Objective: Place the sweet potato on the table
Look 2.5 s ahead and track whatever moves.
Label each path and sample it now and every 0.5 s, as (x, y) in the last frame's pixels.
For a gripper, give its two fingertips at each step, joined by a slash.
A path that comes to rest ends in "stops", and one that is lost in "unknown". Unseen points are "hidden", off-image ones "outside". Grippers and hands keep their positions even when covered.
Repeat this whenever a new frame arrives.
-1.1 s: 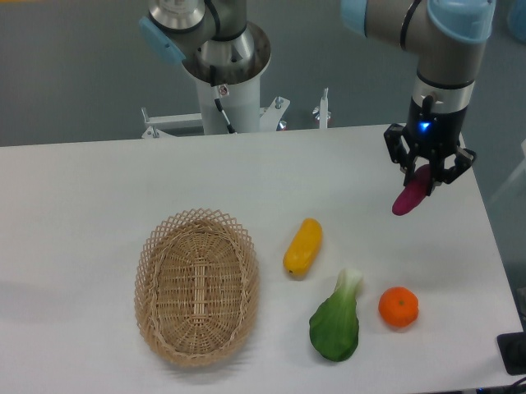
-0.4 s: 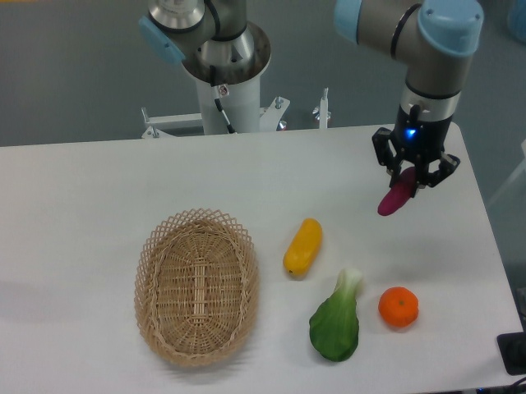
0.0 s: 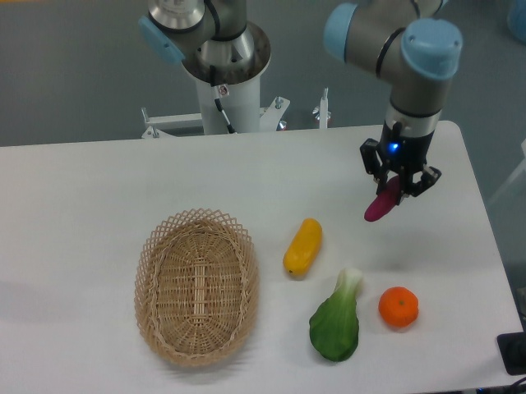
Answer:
purple sweet potato: (383, 199) (376, 218) (359, 213) stops
gripper: (397, 200)/(381, 192) (397, 224)/(384, 216) (367, 212)/(357, 202) (387, 218)/(356, 192) (426, 212)/(389, 189) (455, 189)/(409, 166)

